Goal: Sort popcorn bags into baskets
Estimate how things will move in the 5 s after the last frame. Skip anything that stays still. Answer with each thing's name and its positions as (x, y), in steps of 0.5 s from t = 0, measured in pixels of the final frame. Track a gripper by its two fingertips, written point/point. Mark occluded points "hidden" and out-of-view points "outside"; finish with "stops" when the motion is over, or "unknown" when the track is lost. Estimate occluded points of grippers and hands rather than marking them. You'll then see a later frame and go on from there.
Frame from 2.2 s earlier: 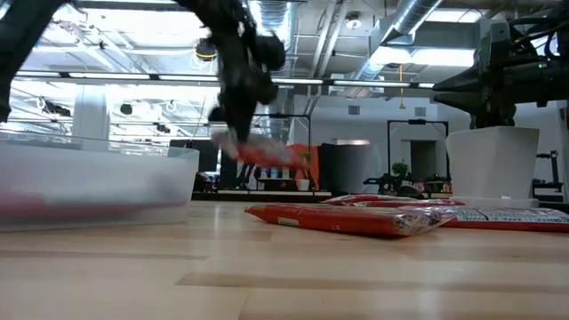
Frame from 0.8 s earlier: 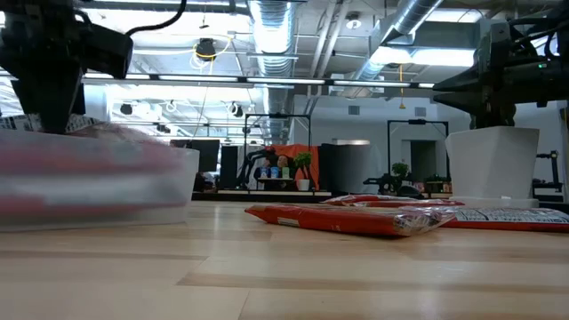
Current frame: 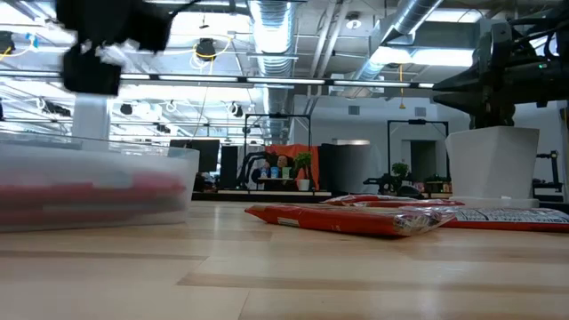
red popcorn bag: (347, 219) (347, 219) (347, 219) (347, 219) (332, 218) (275, 218) stops
red popcorn bag: (498, 219) (498, 219) (498, 219) (498, 219) (462, 217) (311, 208) (289, 207) (289, 207) (289, 207) (289, 207) (285, 202)
robot's left gripper: (101, 92)/(103, 43) (213, 36)/outside (210, 44)/(218, 11) (211, 44)/(218, 11) (211, 47)/(219, 16) (201, 89)/(211, 67) (221, 128)/(231, 107) (261, 166)/(267, 147) (257, 202)/(259, 191) (253, 218)/(250, 210) (247, 217)/(247, 216)
robot's right gripper: (435, 90)/(436, 102) (432, 95)/(431, 105) (434, 73)/(434, 84) (461, 107)/(460, 119) (500, 224)/(501, 223) (305, 193)/(308, 193) (308, 136)/(310, 137) (344, 177)/(346, 177) (326, 183)/(328, 184) (305, 159)/(306, 160) (326, 171)/(327, 171)

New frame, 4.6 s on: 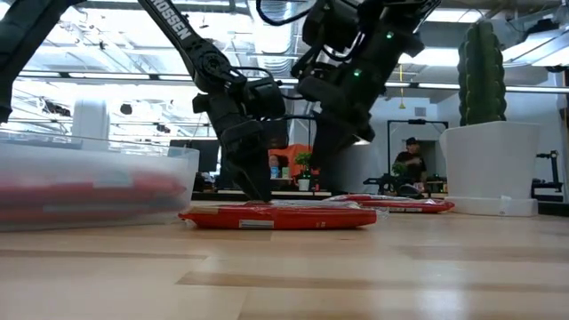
red popcorn bag: (289, 207) (285, 201) (244, 178) (178, 144) (122, 119) (102, 133) (91, 139) (76, 149) hidden hidden hidden
robot's left gripper: (252, 219)/(250, 211) (246, 213)/(246, 212) (239, 157)/(239, 157) (168, 99)/(168, 99) (76, 96)/(76, 96) (38, 128)/(38, 128) (29, 132)/(29, 132) (18, 138)/(18, 138) (9, 149)/(17, 147) (34, 113)/(50, 103) (21, 138)/(21, 138)
robot's right gripper: (309, 163)/(310, 163) (332, 174)/(333, 174) (346, 178)/(347, 178) (351, 179)/(352, 179) (351, 179)/(352, 179) (351, 179)/(352, 179) (351, 179)/(352, 179) (350, 179)/(351, 179) (348, 178)/(350, 178) (336, 173)/(339, 173) (339, 175)/(342, 175)

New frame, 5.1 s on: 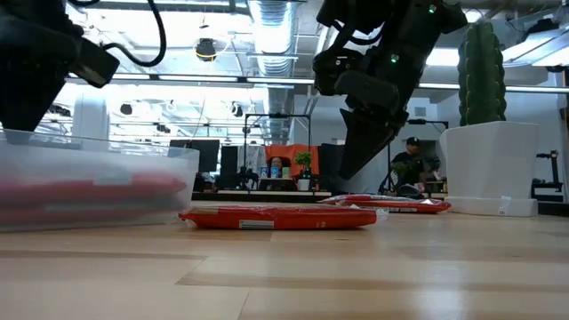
red popcorn bag: (279, 217) (279, 217) (279, 217) (279, 217) (264, 212) (254, 207) (254, 207) (255, 199) (206, 87) (159, 94) (112, 131)
robot's left gripper: (20, 142)/(20, 142) (10, 169)/(10, 169) (89, 105)/(92, 100) (205, 77)/(208, 69) (228, 138)/(230, 126) (239, 186)/(244, 172) (228, 216)/(232, 197) (243, 200)/(244, 199) (217, 89)/(217, 89) (85, 92)/(85, 92) (54, 140)/(54, 136)
robot's right gripper: (340, 175)/(343, 175) (341, 176)/(344, 176) (313, 158)/(315, 159) (322, 161)/(321, 162) (317, 227)/(318, 228) (301, 219)/(302, 220) (300, 218)/(301, 218) (314, 191)/(314, 191) (333, 120)/(334, 120) (336, 147)/(336, 148) (334, 147)/(335, 148)

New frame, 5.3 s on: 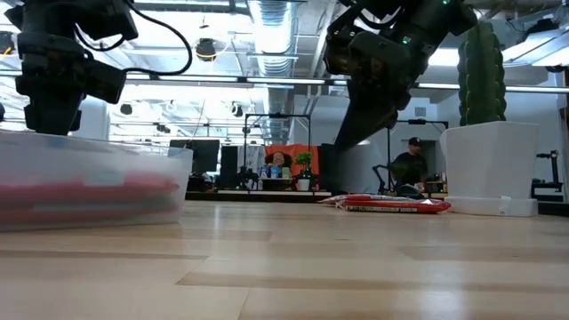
red popcorn bag: (84, 153) (71, 133) hidden hidden hidden hidden hidden hidden hidden hidden hidden
red popcorn bag: (368, 201) (368, 201) (368, 201) (352, 203) (290, 208) (271, 210) (271, 210) (267, 209) (265, 209) (263, 209) (260, 208)
robot's left gripper: (60, 150)/(60, 142) (84, 126)/(88, 111) (124, 95)/(128, 84) (134, 96)/(139, 86) (173, 103)/(181, 89) (217, 162)/(227, 147) (243, 191)/(255, 175) (239, 209)/(254, 194) (239, 212)/(255, 195) (244, 209)/(252, 199) (242, 211)/(259, 190)
robot's right gripper: (335, 147)/(335, 148) (336, 150)/(337, 150) (344, 163)/(344, 163) (338, 204)/(339, 204) (277, 178)/(278, 178) (296, 164)/(297, 164) (303, 193)/(305, 193) (295, 208)/(296, 208) (276, 197)/(277, 197) (290, 202)/(291, 202) (265, 229)/(266, 229)

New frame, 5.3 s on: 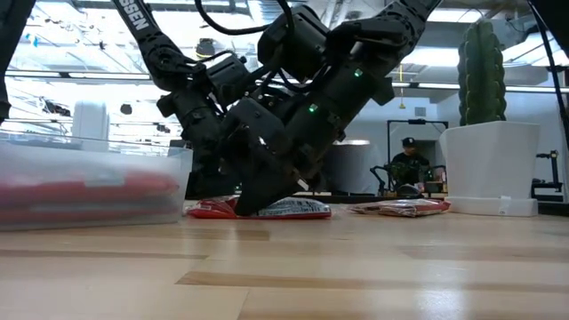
red popcorn bag: (258, 208) (264, 206) (279, 163) (192, 80) (89, 96) (72, 140) (80, 164) stops
red popcorn bag: (399, 207) (399, 207) (399, 207) (399, 207) (399, 207) (399, 207) (399, 207) (398, 207) (375, 208) (353, 209) (338, 208)
robot's left gripper: (241, 210)/(254, 194) (233, 208)/(233, 207) (262, 164)/(262, 163) (190, 69)/(190, 69) (96, 85)/(96, 85) (67, 118)/(70, 113) (101, 97)/(115, 70) (221, 71)/(231, 47) (261, 138)/(271, 118) (275, 167)/(286, 148) (276, 180)/(289, 163)
robot's right gripper: (257, 232)/(258, 232) (270, 210)/(270, 210) (325, 136)/(325, 136) (358, 127)/(358, 127) (359, 129)/(360, 129) (360, 129)/(362, 129) (379, 141)/(379, 141) (393, 179)/(393, 179) (369, 204)/(370, 204) (326, 175)/(326, 175) (386, 194)/(386, 194)

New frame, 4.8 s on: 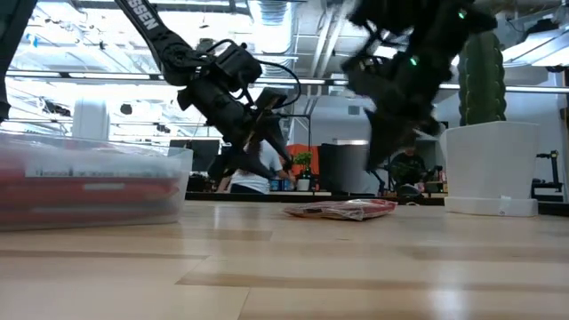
red popcorn bag: (340, 209) (335, 208) (330, 207) (325, 206) (330, 190) (295, 163) (202, 123) (108, 82) (82, 102) (69, 116) hidden
robot's left gripper: (276, 177)/(289, 159) (273, 195)/(289, 176) (271, 214)/(293, 189) (271, 215)/(289, 193) (279, 206)/(280, 205) (282, 130)/(282, 130) (154, 63)/(154, 63) (82, 46)/(82, 46) (35, 68)/(35, 68) (18, 99)/(34, 88) (92, 38)/(107, 6)
robot's right gripper: (361, 166)/(362, 166) (375, 217)/(376, 217) (335, 213)/(336, 213) (293, 210)/(294, 210) (316, 174)/(317, 174) (381, 117)/(381, 117) (393, 131)/(394, 132) (392, 132)/(393, 132) (392, 132)/(393, 132) (393, 132)/(393, 133) (376, 66)/(376, 67)

